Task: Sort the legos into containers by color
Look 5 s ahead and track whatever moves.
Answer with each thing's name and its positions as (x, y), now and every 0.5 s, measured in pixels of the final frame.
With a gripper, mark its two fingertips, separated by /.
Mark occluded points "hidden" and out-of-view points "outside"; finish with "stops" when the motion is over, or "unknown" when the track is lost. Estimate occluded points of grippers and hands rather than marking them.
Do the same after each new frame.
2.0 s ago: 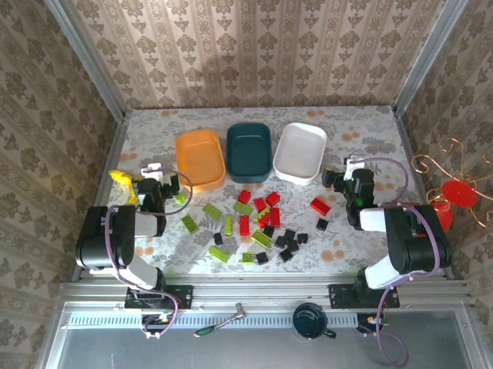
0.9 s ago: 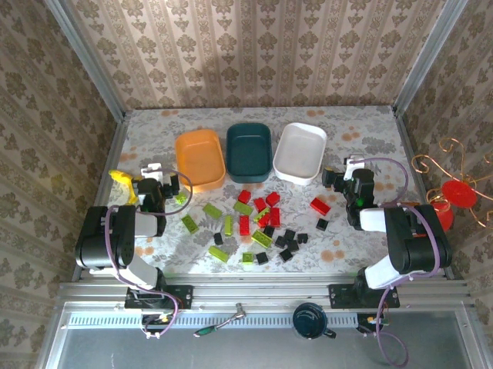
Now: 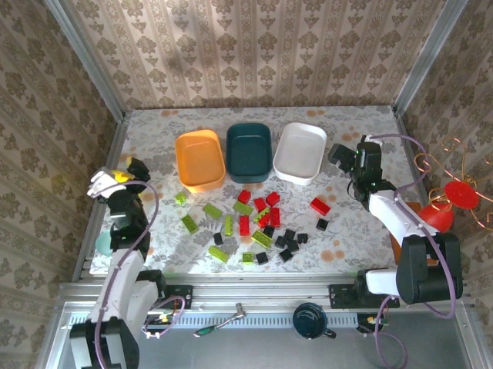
long red lego brick: (275, 217) (275, 217) (275, 217) (275, 217) (275, 217) hidden hidden hidden hidden hidden (291, 165)
robot's left gripper: (106, 178)/(126, 158) (127, 175)/(140, 159) (174, 188)/(189, 180) (186, 195)/(202, 189) (193, 198)/(217, 195) (191, 201)/(216, 197) (191, 201)/(216, 198) (192, 202)/(216, 199) (188, 206)/(212, 203) (175, 215)/(201, 209) (174, 223)/(198, 215)
robot's right gripper: (339, 146)/(363, 157) (322, 154)/(336, 163) (314, 167)/(323, 172) (311, 178)/(323, 180) (279, 195)/(301, 192) (268, 217)/(283, 213) (270, 218)/(282, 215) (278, 205)/(285, 203) (298, 159)/(305, 160) (286, 150)/(305, 152) (277, 179)/(296, 179)

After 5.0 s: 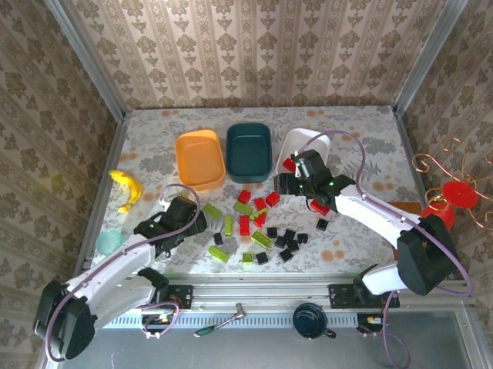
robot's left gripper: (174, 223)/(198, 215) (183, 224)/(200, 218) (185, 224)/(192, 221) (194, 198)/(202, 196) (244, 140)/(252, 139) (249, 147)/(261, 146) (245, 144)/(269, 144) (213, 198)/(239, 196) (204, 200)/(230, 197) (181, 204)/(207, 198) (171, 216)/(197, 208)
robot's right gripper: (277, 179)/(297, 179) (278, 179)/(297, 178) (279, 178)/(298, 178) (281, 182)/(300, 182) (285, 187)/(304, 187) (287, 185)/(307, 186) (292, 192)/(312, 193) (317, 219)/(336, 225) (316, 219)/(326, 222) (254, 178)/(261, 177) (196, 156)/(204, 154)

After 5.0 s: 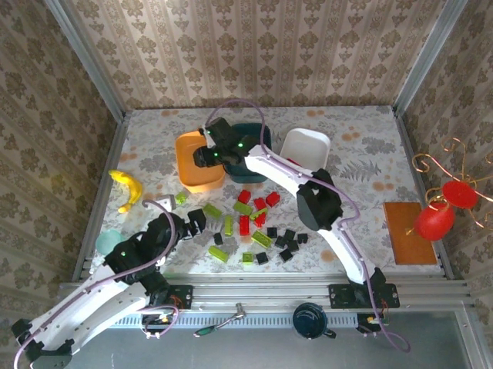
long green lego brick: (219, 254) (219, 254) hidden hidden hidden hidden hidden (253, 163) stops
robot's left gripper: (171, 216)/(197, 208) (186, 224)/(212, 220) (204, 244)/(232, 249) (207, 246)/(233, 252) (215, 247)/(231, 250) (234, 180)/(251, 181) (250, 148)/(265, 149) (248, 143)/(274, 144) (246, 189)/(274, 199) (224, 200)/(252, 207) (206, 203)/(234, 207)
robot's right gripper: (195, 155)/(204, 154) (196, 158)/(214, 155) (240, 189)/(257, 185) (248, 187)/(267, 184) (257, 186)/(275, 184) (274, 190)/(292, 189) (283, 198)/(302, 198) (304, 194)/(326, 200) (310, 198)/(332, 208) (314, 200)/(326, 205) (309, 179)/(314, 180)

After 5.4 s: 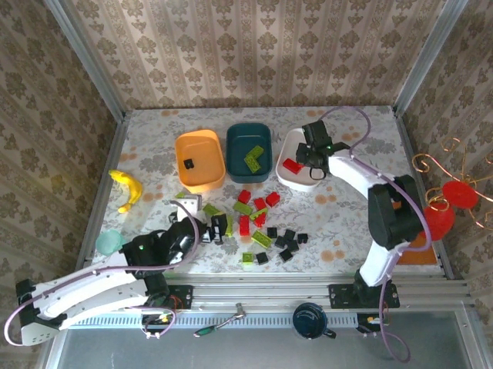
long green lego brick: (228, 225) (228, 226) (229, 226) hidden hidden hidden (261, 158) (261, 158) (261, 158) (261, 158) hidden
robot's left gripper: (191, 210)/(220, 210) (183, 217)/(209, 213) (205, 217)/(225, 215) (221, 221)/(232, 222) (230, 209)/(236, 209) (250, 141)/(255, 141) (248, 138)/(268, 137) (235, 175)/(262, 179) (202, 200)/(229, 200) (178, 210)/(205, 206) (176, 219)/(204, 215)
robot's right gripper: (303, 152)/(308, 154) (291, 142)/(310, 147) (287, 172)/(307, 175) (290, 174)/(311, 177) (294, 176)/(315, 179) (299, 186)/(320, 189) (293, 202)/(312, 204) (295, 229)/(312, 230) (298, 234)/(309, 234) (273, 198)/(281, 198) (200, 155)/(206, 154)

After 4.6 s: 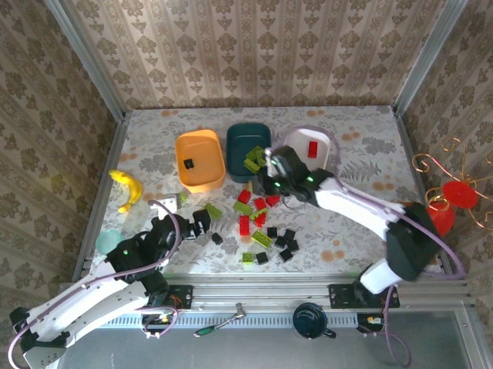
small black lego brick: (217, 239) (217, 239) hidden hidden hidden hidden hidden (214, 165) stops
robot's left gripper: (174, 213)/(202, 208) (179, 222)/(207, 218) (199, 227)/(222, 226) (212, 234)/(231, 235) (219, 232)/(231, 233) (217, 221)/(224, 221) (200, 156)/(206, 154) (200, 148)/(220, 144) (217, 184)/(244, 185) (189, 201)/(216, 198) (185, 205)/(212, 201)
robot's right gripper: (251, 182)/(258, 182) (194, 153)/(204, 153) (215, 160)/(230, 159) (247, 184)/(264, 183) (261, 195)/(277, 194) (270, 194)/(286, 194) (276, 198)/(293, 197) (283, 215)/(301, 215) (282, 243)/(299, 238) (249, 266)/(263, 254) (251, 261)/(263, 250)

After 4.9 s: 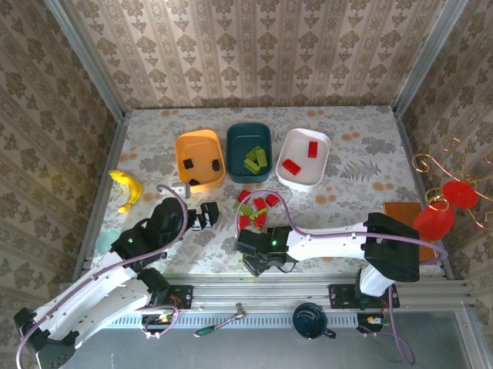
small green lego brick: (247, 258) (247, 258) (246, 256) (244, 254) (244, 253) (244, 253) (244, 253) hidden hidden hidden (257, 166)
robot's left gripper: (185, 204)/(212, 201) (185, 206)/(212, 203) (183, 207)/(210, 203) (184, 209)/(210, 205) (175, 210)/(202, 205) (177, 215)/(203, 210) (193, 221)/(219, 220) (232, 241)/(254, 251) (242, 245)/(255, 253) (249, 216)/(257, 220) (251, 154)/(259, 155)
robot's right gripper: (250, 262)/(262, 251) (253, 259)/(265, 248) (256, 260)/(266, 251) (255, 252)/(262, 246) (234, 209)/(241, 205) (194, 160)/(203, 158) (205, 162)/(222, 158) (251, 186)/(269, 184) (266, 183)/(283, 181) (275, 185)/(293, 184) (283, 201)/(301, 200)

